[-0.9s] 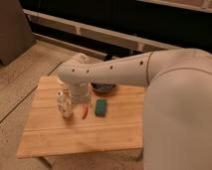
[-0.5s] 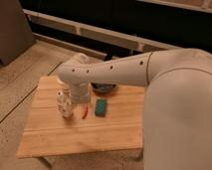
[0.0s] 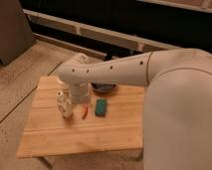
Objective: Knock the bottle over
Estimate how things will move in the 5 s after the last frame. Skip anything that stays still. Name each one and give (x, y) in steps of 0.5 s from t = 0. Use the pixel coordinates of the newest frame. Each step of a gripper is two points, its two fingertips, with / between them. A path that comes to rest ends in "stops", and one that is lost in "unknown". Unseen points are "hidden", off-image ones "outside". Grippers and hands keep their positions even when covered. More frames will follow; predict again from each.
robot's right gripper: (74, 112)/(95, 110) (74, 112)/(95, 110) (74, 112)/(95, 110) (80, 112)/(89, 111) (76, 110)/(77, 110) (65, 111)/(66, 111) (64, 111)/(65, 111) (43, 118)/(44, 117) (50, 114)/(52, 113) (54, 114)/(55, 113) (60, 112)/(62, 112)

